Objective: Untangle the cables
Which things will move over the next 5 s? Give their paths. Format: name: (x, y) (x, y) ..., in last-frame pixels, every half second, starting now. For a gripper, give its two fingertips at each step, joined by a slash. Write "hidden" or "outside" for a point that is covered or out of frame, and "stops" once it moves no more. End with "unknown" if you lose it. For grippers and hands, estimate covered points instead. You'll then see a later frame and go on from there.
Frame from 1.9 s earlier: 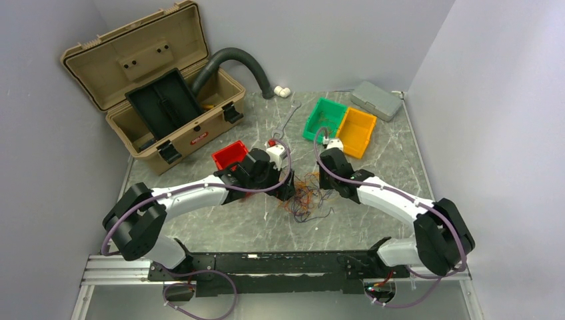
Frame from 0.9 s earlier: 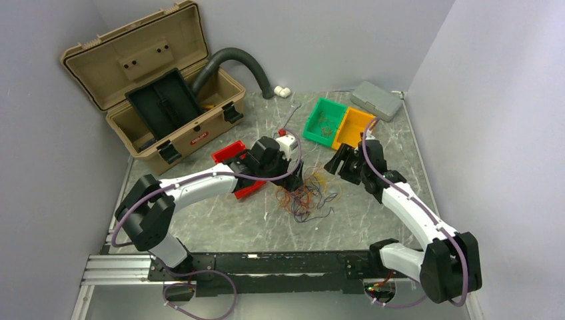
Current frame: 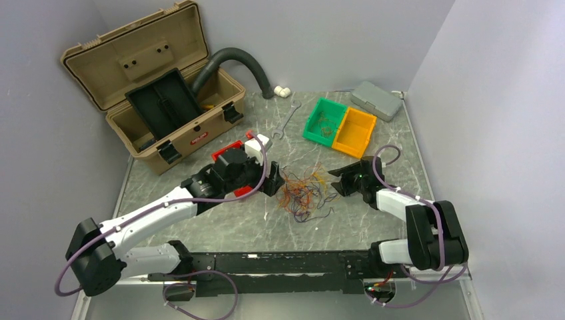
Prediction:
tangled bundle of purple and orange cables: (305, 197) (305, 197) (315, 191) (360, 175) (336, 188) (333, 188) (331, 186) (328, 184) (322, 187) (318, 187) (279, 188)
thin yellow cable: (306, 186) (306, 186) (317, 178) (352, 162) (326, 181) (325, 183) (321, 178) (316, 174) (311, 179) (304, 171) (259, 164)
thin orange cable: (298, 195) (298, 195) (310, 188) (356, 169) (330, 188) (327, 193) (326, 190) (323, 188) (317, 192) (316, 191) (274, 191)
robot's left gripper: (263, 168)/(284, 180) (257, 167)/(278, 179) (255, 167)/(276, 179) (259, 163)/(280, 176) (276, 162)/(293, 178) (305, 155)/(317, 172) (331, 162)/(331, 162) (308, 151)/(308, 151) (306, 161)/(306, 161) (285, 135)/(285, 135) (243, 105)/(243, 105)
robot's right gripper: (330, 172)/(332, 182) (333, 173)/(333, 173) (345, 142)/(345, 142) (357, 114)/(357, 114) (330, 149)/(330, 149) (325, 150)/(326, 150) (326, 145)/(327, 145) (331, 163)/(348, 164) (304, 171)/(318, 167) (314, 174)/(323, 175) (366, 179)/(366, 179)

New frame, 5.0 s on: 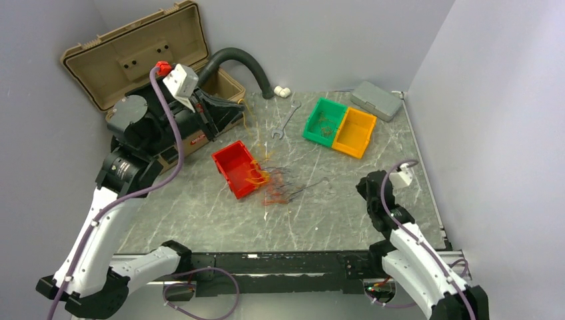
tangled bundle of purple and orange cables: (280, 187) (272, 191) (271, 195) (282, 202) (303, 195) (326, 191) (335, 190) stops
thin yellow cable: (259, 164) (261, 169) (270, 172) (284, 162) (277, 131) (246, 141) (254, 162) (255, 172) (248, 173) (248, 155) (244, 154)
thin orange cable: (275, 191) (265, 195) (265, 198) (276, 201) (298, 190) (326, 186) (339, 186) stops
robot's left gripper: (245, 105)/(245, 105) (263, 115)/(263, 115) (294, 128)/(294, 128) (305, 118)/(305, 118) (271, 109)/(271, 109) (223, 120)/(223, 120) (244, 139)/(244, 139) (252, 142)/(252, 142) (254, 133)/(254, 133) (246, 109)/(246, 109) (236, 119)/(236, 119)
robot's right gripper: (363, 178)/(364, 179) (320, 170)/(335, 167) (295, 171)/(306, 156) (268, 184)/(278, 167) (296, 168)/(298, 168) (361, 180)/(364, 183) (358, 171)/(376, 184) (335, 162)/(356, 167) (328, 165)/(347, 167) stops

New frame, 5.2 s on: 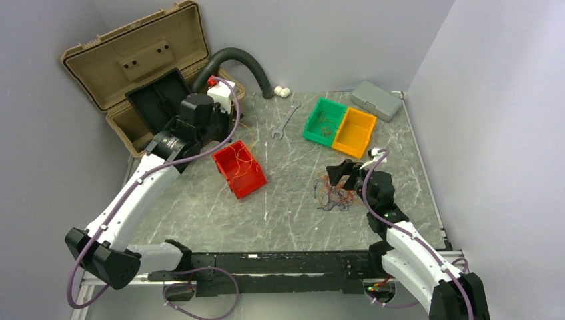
tangled bundle of purple and orange cables: (335, 190) (335, 190) (335, 190) (335, 190) (335, 190) (335, 190) (335, 190) (335, 190) (335, 190) (327, 191) (297, 196)
thin yellow cable: (242, 156) (237, 153) (230, 150) (233, 157) (238, 166) (241, 173) stops
thin orange cable: (339, 186) (339, 186) (339, 186) (339, 186) (339, 186) (339, 186) (339, 186) (339, 186) (339, 186) (329, 187) (293, 190)
robot's left gripper: (233, 125)/(233, 125) (222, 126)/(222, 126) (212, 126)/(212, 126) (233, 137)/(233, 137) (219, 147)/(219, 147) (235, 158)/(235, 158) (238, 162)/(241, 162) (230, 158)/(254, 158) (238, 162)/(259, 166) (237, 158)/(256, 165) (255, 159)/(271, 168)
robot's right gripper: (328, 166)/(347, 168) (328, 166)/(347, 168) (328, 166)/(347, 167) (329, 165)/(348, 166) (329, 165)/(348, 166) (328, 166)/(347, 166) (335, 158)/(356, 165) (360, 175)/(377, 186) (369, 178)/(383, 188) (357, 178)/(357, 178) (308, 168)/(308, 168)

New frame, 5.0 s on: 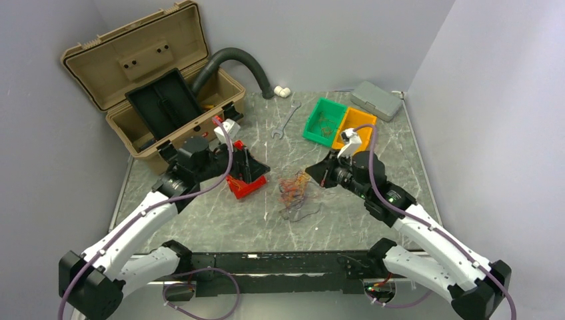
tangled bundle of purple and orange cables: (297, 196) (298, 199) (299, 197) (303, 189) (319, 186) (345, 188) (378, 200) (367, 195) (355, 193) (351, 196) (344, 195)
thin orange cable: (293, 190) (298, 191) (299, 190) (303, 183) (318, 181) (344, 185) (382, 199) (372, 191) (361, 189) (357, 190) (354, 190)
robot's left gripper: (254, 158)/(269, 168) (274, 164)/(288, 175) (280, 164)/(295, 176) (286, 174)/(300, 183) (290, 182)/(290, 183) (279, 176)/(279, 176) (273, 170)/(273, 170) (271, 167)/(271, 167) (271, 165)/(271, 165) (275, 169)/(286, 182) (281, 165)/(292, 178)
robot's right gripper: (307, 169)/(307, 169) (317, 175)/(317, 175) (317, 173)/(317, 173) (323, 166)/(323, 166) (357, 140)/(357, 140) (417, 144)/(417, 144) (414, 147)/(414, 147) (356, 139)/(356, 139) (366, 149)/(367, 150) (316, 151)/(317, 151) (320, 151)/(343, 154)

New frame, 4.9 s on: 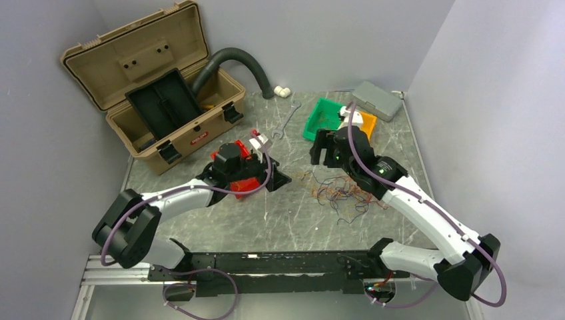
tangled bundle of purple and orange cables: (344, 195) (345, 195) (346, 195) (347, 194) (347, 194) (340, 194) (340, 194) (340, 194) (340, 194) (333, 189) (320, 183)
thin orange cable: (354, 190) (354, 190) (354, 189) (354, 189) (354, 189) (344, 188) (345, 186) (346, 185) (347, 183) (344, 173) (339, 158)
robot's left gripper: (280, 165)/(291, 179) (284, 173)/(294, 185) (263, 162)/(278, 177) (262, 162)/(278, 177) (262, 162)/(278, 177) (263, 163)/(278, 178) (263, 163)/(278, 178) (263, 163)/(278, 178) (263, 163)/(278, 178) (265, 165)/(279, 180) (288, 142)/(301, 162)
robot's right gripper: (312, 150)/(335, 151) (354, 178)/(371, 186) (355, 177)/(372, 187) (364, 178)/(378, 190) (362, 180)/(362, 180) (326, 163)/(344, 170) (356, 157)/(374, 169) (355, 167)/(366, 180) (354, 169)/(354, 170) (359, 128)/(359, 128) (358, 103)/(358, 103)

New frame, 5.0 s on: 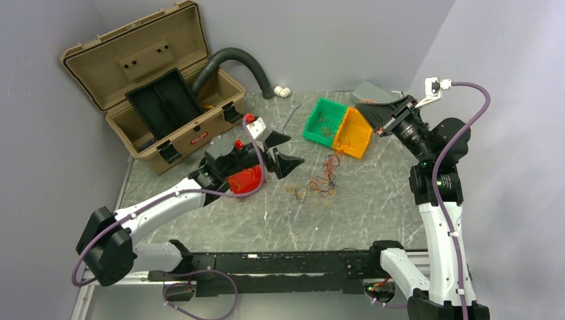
tangled bundle of purple and orange cables: (319, 183) (319, 185) (317, 193) (312, 202) (306, 203) (299, 204) stops
thin orange cable: (338, 156) (345, 145) (369, 119) (382, 108) (356, 110) (331, 111) (328, 117) (328, 122) stops
robot's left gripper: (291, 138)/(304, 159) (331, 146)/(340, 162) (331, 179)/(331, 179) (313, 181)/(313, 181) (299, 185)/(299, 185) (294, 184)/(294, 184) (294, 185)/(294, 185) (291, 185)/(291, 185) (290, 189)/(290, 189) (288, 190)/(288, 190) (286, 185)/(286, 185)
robot's right gripper: (357, 103)/(357, 103) (356, 101)/(356, 101) (398, 53)/(398, 53) (388, 50)/(388, 50) (350, 72)/(350, 72) (335, 82)/(335, 82) (320, 104)/(327, 112) (320, 126)/(339, 134) (321, 182)/(338, 185) (317, 189)/(332, 191) (315, 192)/(327, 193)

